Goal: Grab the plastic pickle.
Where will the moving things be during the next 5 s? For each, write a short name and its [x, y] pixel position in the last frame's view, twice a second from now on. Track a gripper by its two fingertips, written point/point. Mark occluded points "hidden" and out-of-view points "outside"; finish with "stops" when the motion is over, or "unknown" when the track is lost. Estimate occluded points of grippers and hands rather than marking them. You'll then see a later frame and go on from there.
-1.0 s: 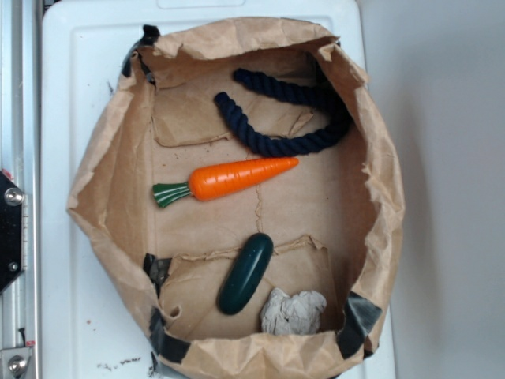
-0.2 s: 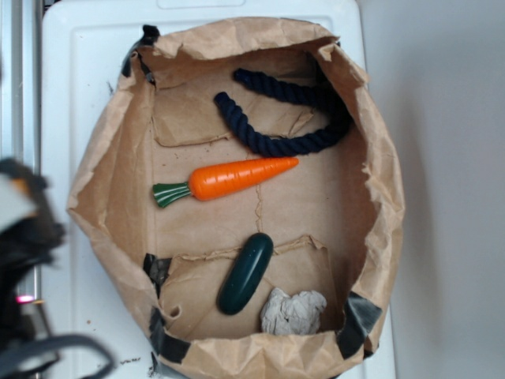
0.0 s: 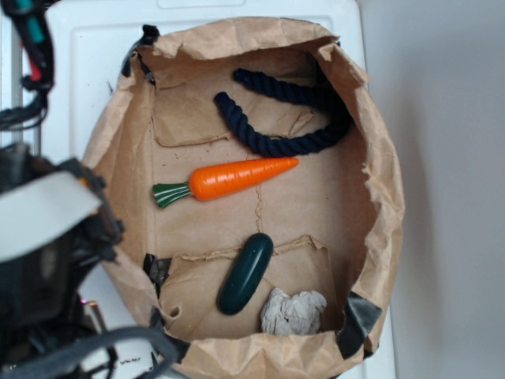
crumpled paper ball: [293, 313] [293, 313] [293, 313] [293, 313] [293, 313] [293, 313] [293, 313] [293, 313] [293, 313] [297, 314] [310, 317]
black robot gripper: [36, 201]/[93, 304] [34, 182]/[113, 290] [67, 182]/[148, 280] [79, 183]/[160, 279] [140, 192]/[221, 270] [199, 204]/[270, 274] [221, 205]/[279, 280] [203, 215]/[261, 287] [190, 223]/[252, 283] [209, 247]/[275, 301] [223, 260]/[282, 307]

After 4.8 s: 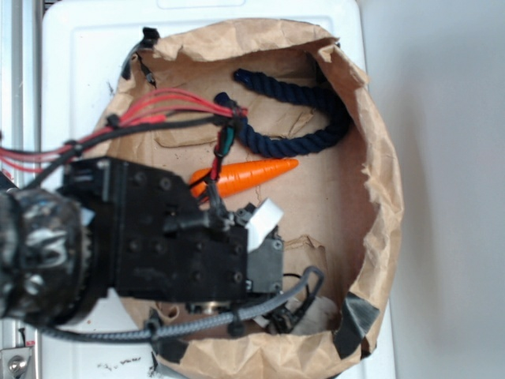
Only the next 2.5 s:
black robot gripper: [219, 259]/[282, 309] [230, 262]/[283, 304] [241, 265]/[284, 298] [252, 268]/[285, 293] [286, 212]/[322, 240] [317, 156]/[358, 187]

